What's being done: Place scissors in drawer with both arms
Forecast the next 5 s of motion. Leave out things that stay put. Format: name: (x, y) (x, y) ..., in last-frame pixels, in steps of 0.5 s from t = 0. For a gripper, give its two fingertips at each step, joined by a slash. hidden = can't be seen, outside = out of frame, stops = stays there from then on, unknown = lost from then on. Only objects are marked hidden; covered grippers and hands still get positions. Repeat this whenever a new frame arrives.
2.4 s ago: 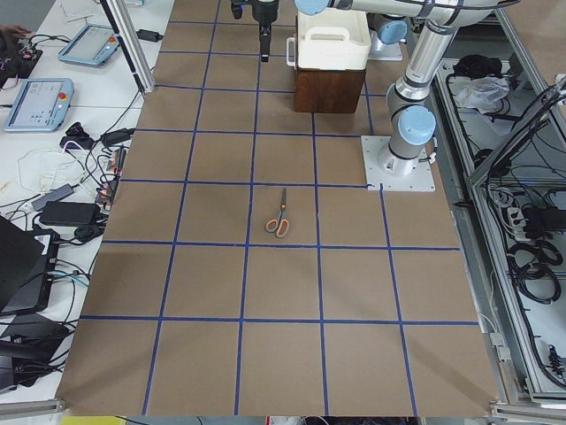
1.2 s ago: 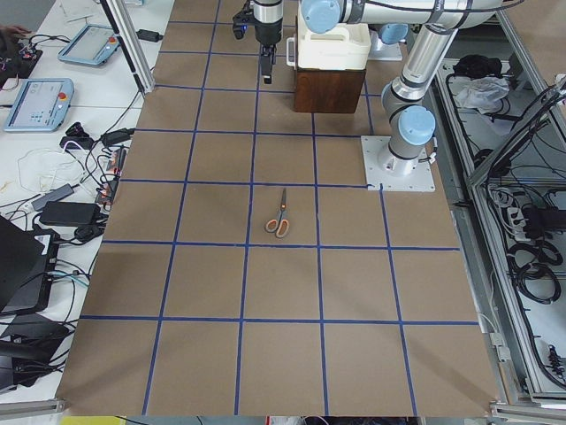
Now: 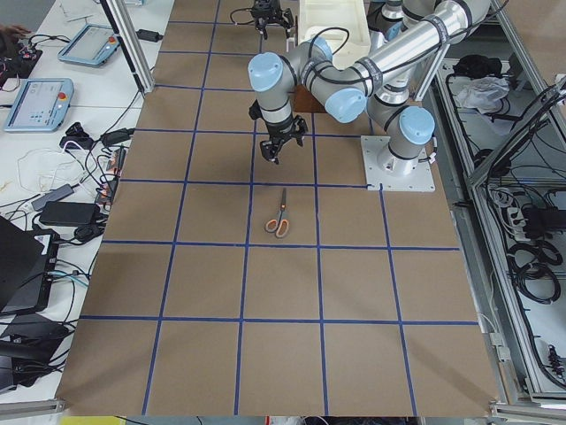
wooden drawer with white handle: (317, 58) (317, 58) (317, 58) (317, 58) (317, 58) (317, 58) (314, 58) (309, 58) (304, 58) (299, 58) (293, 58)
robot's left gripper: (278, 160)/(299, 143) (270, 183)/(293, 170) (271, 195)/(294, 183) (268, 209)/(292, 201) (268, 212)/(293, 208) (263, 212)/(288, 212) (268, 214)/(292, 215) (272, 215)/(296, 217) (271, 212)/(294, 215) (274, 212)/(287, 214) (275, 213)/(284, 215)
robot's right gripper: (288, 38)/(268, 39) (291, 46)/(271, 50) (292, 50)/(272, 55) (292, 50)/(272, 55) (292, 51)/(273, 57) (293, 54)/(274, 60) (292, 56)/(274, 62) (286, 57)/(271, 62) (280, 58)/(264, 63) (272, 60)/(257, 64) (264, 59)/(250, 62)

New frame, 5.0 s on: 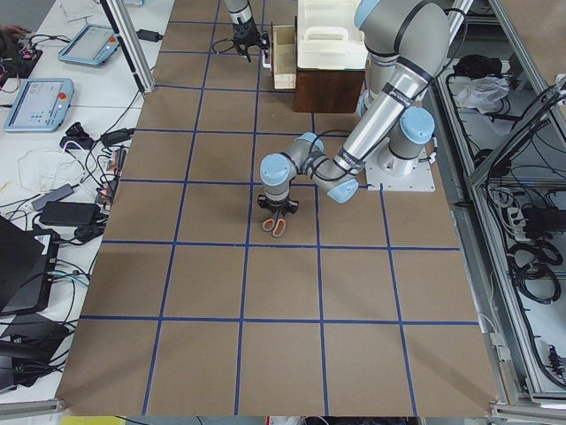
orange-handled scissors: (276, 217) (268, 216) (261, 215) (251, 202) (244, 173) (245, 139) (251, 110) (258, 80) (263, 61) (268, 52) (273, 43)
wooden drawer with white handle: (294, 58) (288, 58) (282, 58) (277, 58) stops
robot's left gripper: (275, 213)/(284, 215) (270, 215)/(280, 217) (262, 214)/(271, 215) (247, 197)/(258, 198) (242, 167)/(253, 168) (243, 140)/(254, 140) (246, 111)/(256, 111) (253, 77)/(262, 76) (262, 61)/(272, 59) (269, 50)/(278, 49) (269, 46)/(277, 45)
robot's right gripper: (264, 59)/(250, 62) (259, 58)/(244, 61) (254, 58)/(240, 61) (250, 56)/(235, 58) (246, 57)/(231, 59) (246, 51)/(227, 52) (248, 19)/(229, 15) (259, 1)/outside outside outside outside

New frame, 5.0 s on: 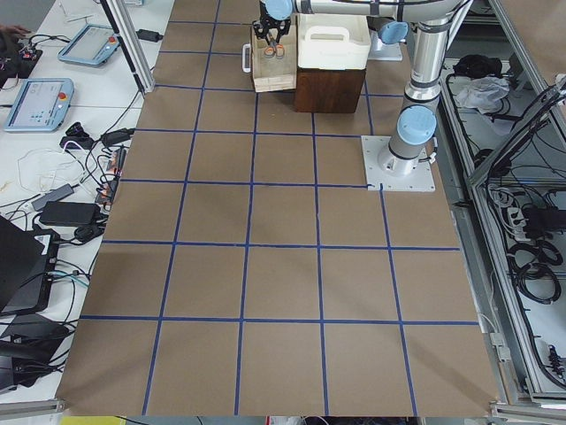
orange-handled scissors: (273, 43) (272, 45) (270, 48) (271, 51) (272, 54) (274, 57) (275, 60) (276, 63) stops
robot's left gripper: (269, 46)/(277, 45) (268, 49)/(276, 48) (266, 52)/(275, 50) (267, 53)/(275, 52) (270, 56)/(278, 55) (271, 59)/(279, 57) (273, 62)/(281, 61) (270, 62)/(284, 59) (262, 52)/(283, 49) (253, 41)/(276, 36) (251, 37)/(274, 29)

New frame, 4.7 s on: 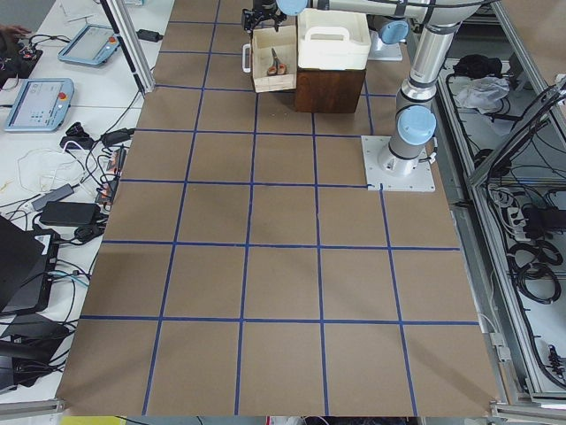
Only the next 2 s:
robot's left gripper: (252, 39)/(275, 33) (253, 40)/(273, 29) (259, 57)/(271, 42) (269, 64)/(271, 46) (273, 67)/(273, 49)

